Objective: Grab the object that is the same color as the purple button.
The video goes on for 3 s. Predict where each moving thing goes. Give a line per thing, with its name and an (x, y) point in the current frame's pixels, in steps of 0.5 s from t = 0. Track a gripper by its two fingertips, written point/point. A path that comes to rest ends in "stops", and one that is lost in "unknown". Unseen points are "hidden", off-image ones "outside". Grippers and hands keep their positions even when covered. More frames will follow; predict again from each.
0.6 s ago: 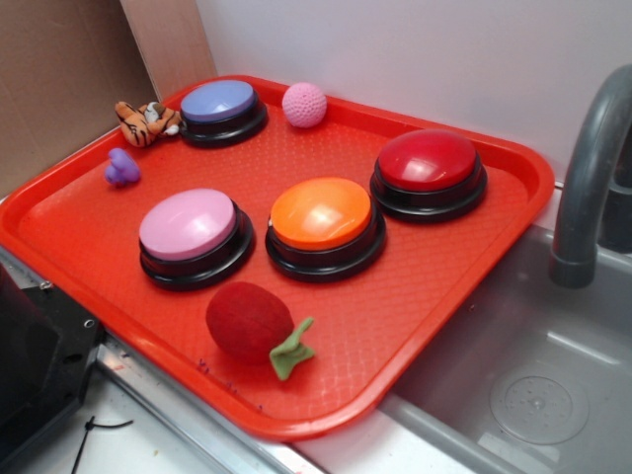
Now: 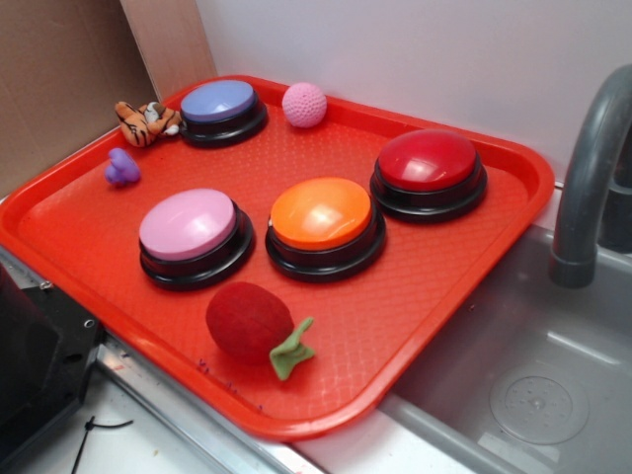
small purple rubber duck: (122, 168) (122, 168) (122, 168) (122, 168) (122, 168) (126, 159) (129, 150)
robot's right gripper: outside outside/(69, 17) (28, 109)/(105, 76) (77, 153)/(143, 121) (96, 182)/(157, 154) (121, 182)/(166, 160) (126, 175)/(162, 160)

